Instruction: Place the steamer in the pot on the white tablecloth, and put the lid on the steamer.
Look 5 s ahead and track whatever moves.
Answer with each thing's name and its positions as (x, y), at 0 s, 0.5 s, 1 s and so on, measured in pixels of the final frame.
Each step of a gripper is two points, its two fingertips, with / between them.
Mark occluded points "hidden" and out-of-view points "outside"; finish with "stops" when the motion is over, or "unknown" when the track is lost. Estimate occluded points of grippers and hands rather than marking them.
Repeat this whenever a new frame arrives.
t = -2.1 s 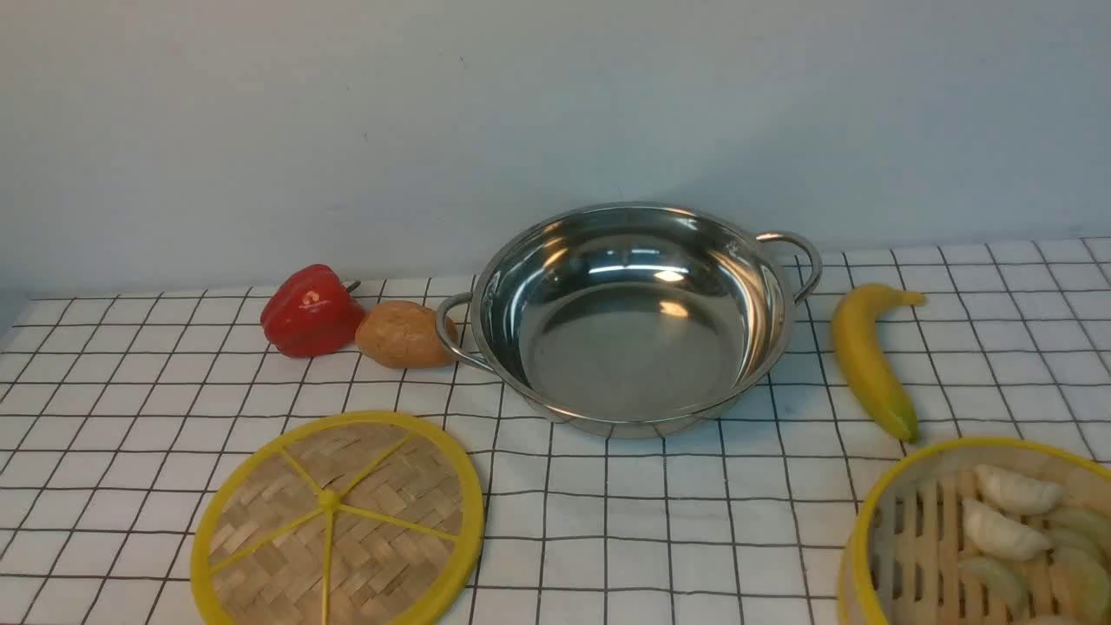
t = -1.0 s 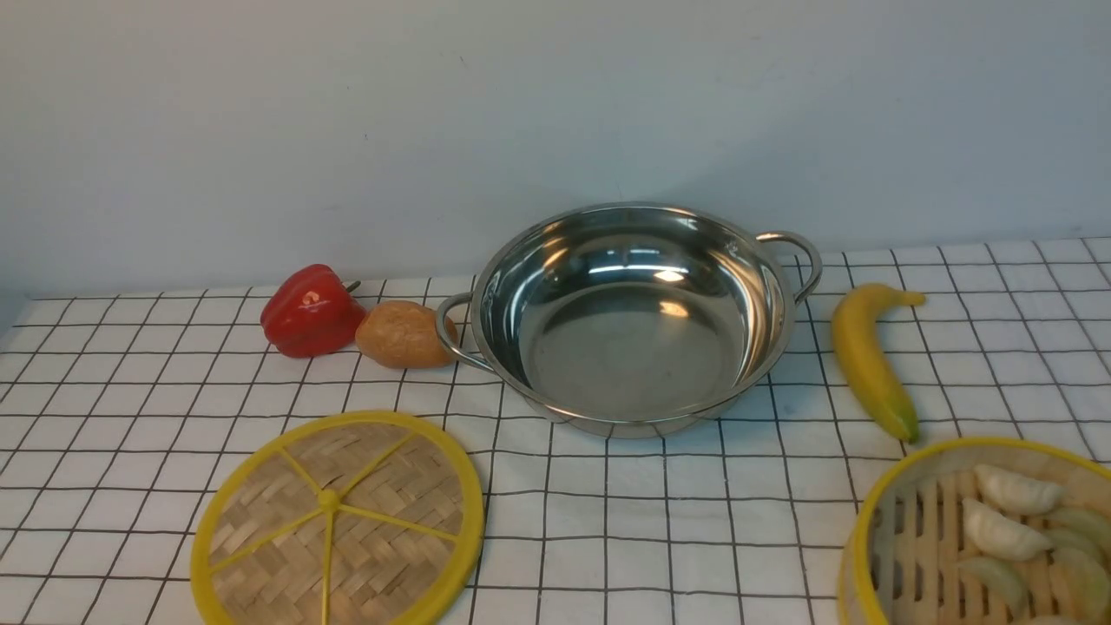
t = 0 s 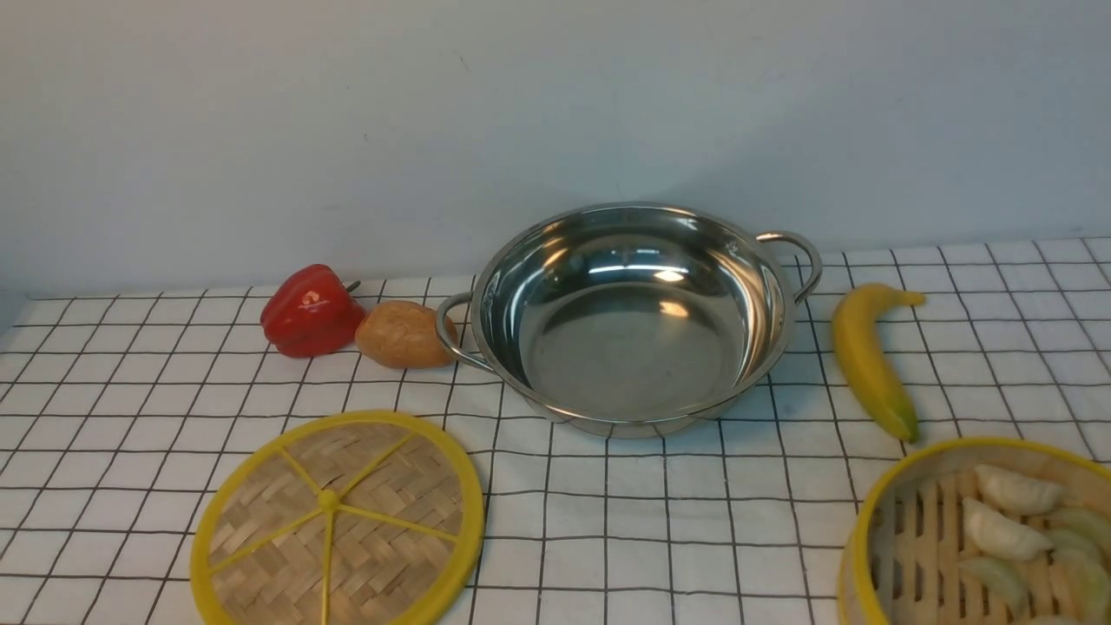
yellow-rimmed bamboo steamer with dumplings: (1007, 573) (1007, 573) (1007, 573) (1007, 573) (1007, 573) (1009, 573) (1015, 570) (1016, 547) (994, 453) (944, 317) (833, 227)
robot's right gripper: outside (1014, 476)/(1049, 469) (1002, 517)/(1037, 497) (895, 575)/(945, 558) (854, 609)/(913, 595) outside/(891, 623) outside (891, 622)/(901, 619) (879, 480)/(888, 475) (838, 378)/(847, 373) (725, 275)/(732, 270)

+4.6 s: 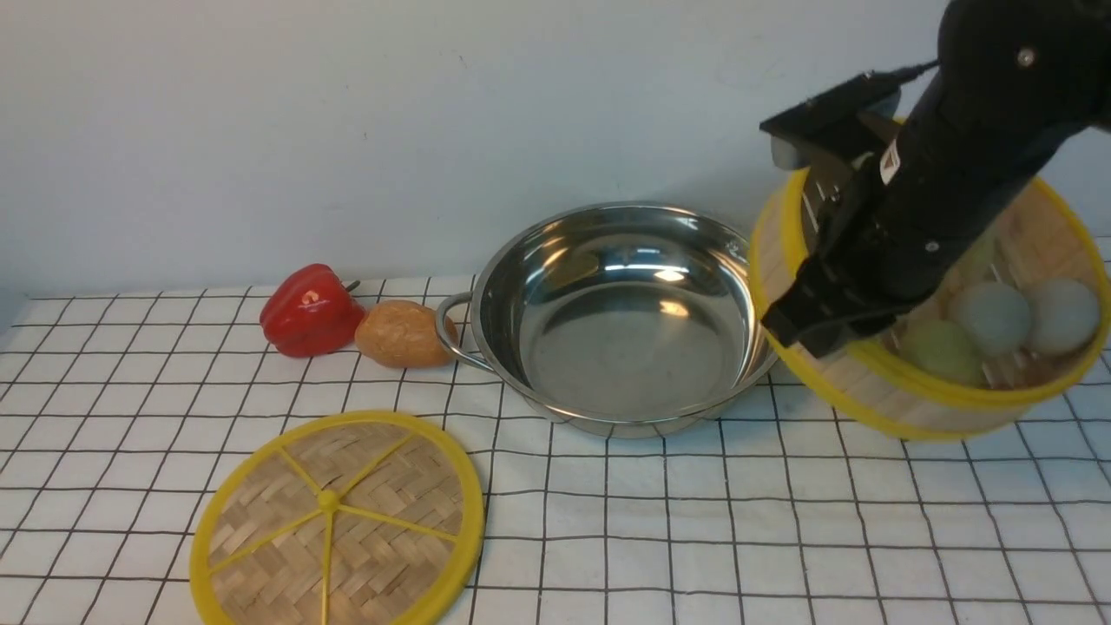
yellow-rimmed bamboo steamer with dumplings: (930, 278) (809, 214) (722, 233) (658, 266) (647, 279) (636, 293) (635, 299) (631, 308) (628, 317) stops
robot's right gripper: (819, 342)/(828, 337) (719, 275)/(725, 270) (685, 296)/(689, 289) (656, 366)/(657, 358) (660, 372)/(661, 363) (649, 382)/(649, 374) (662, 397)/(660, 389) (653, 397)/(648, 368) (689, 367)/(683, 329) (658, 377)/(655, 335) (672, 388)/(671, 337)

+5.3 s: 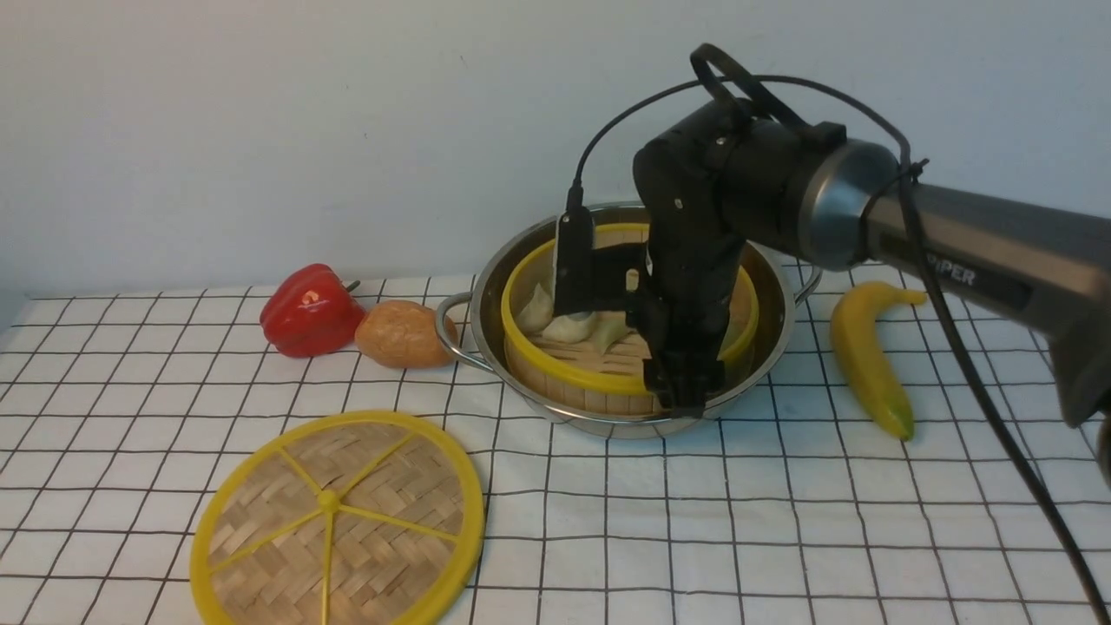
robot's left gripper: outside outside outside outside outside outside outside outside outside outside/(71, 564) outside
robot's right gripper: (673, 402)/(675, 347) (667, 378)/(673, 322) (669, 210)/(696, 167) outside outside outside outside outside outside stops

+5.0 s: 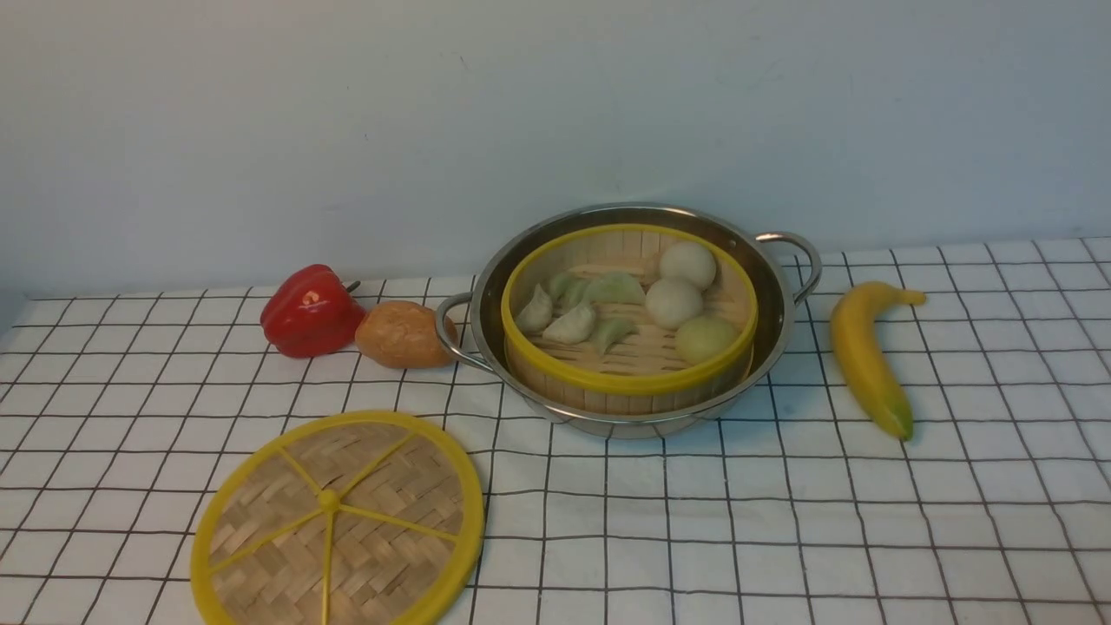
yellow-rimmed woven bamboo lid: (337, 528) (337, 528) (337, 528) (337, 528) (337, 528) (340, 529) (348, 508) (368, 399) (422, 301) (582, 254) (610, 258)
robot's left gripper: outside (26, 597)/(84, 565) (48, 590)/(147, 586) (186, 491)/(241, 506) (280, 473)/(329, 491) (333, 490)/(364, 504) (324, 504)/(338, 509) (276, 481)/(289, 487) (424, 231)/(433, 243) (573, 209)/(577, 223) (597, 220)/(598, 235)

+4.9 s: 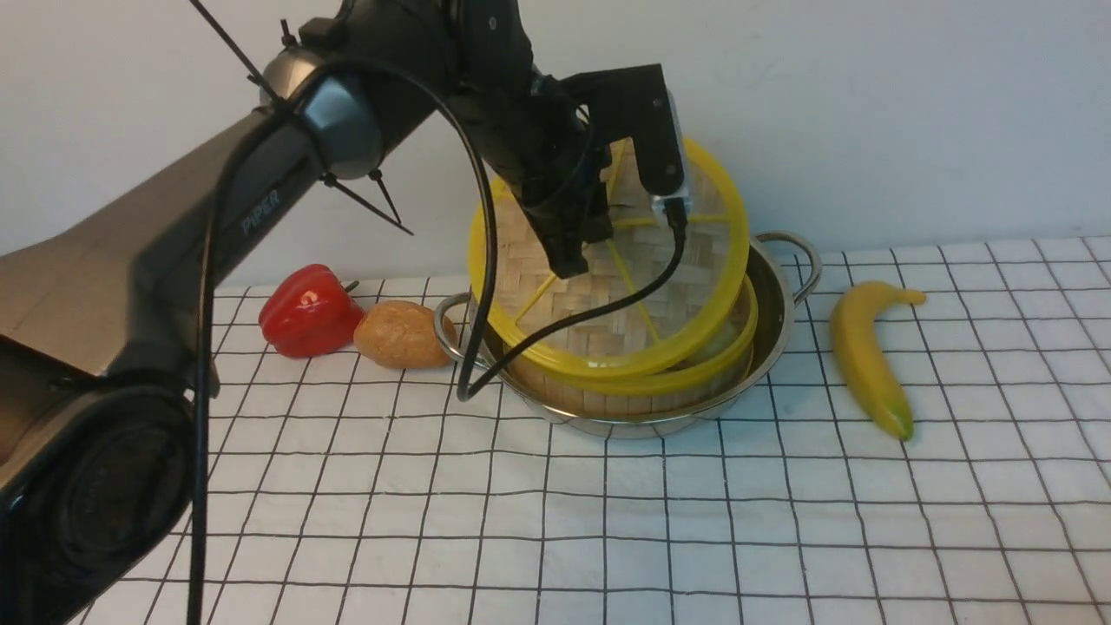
yellow-rimmed woven bamboo lid: (609, 255) (613, 269) (631, 295) (634, 295) stops
robot's left gripper: (596, 220)/(598, 234) (602, 234)/(603, 248) (625, 255)/(624, 269) (631, 250)/(628, 264) (634, 252)/(630, 267) (634, 194)/(632, 248) (483, 76)/(532, 106) (401, 89)/(435, 97) outside/(7, 250) outside outside

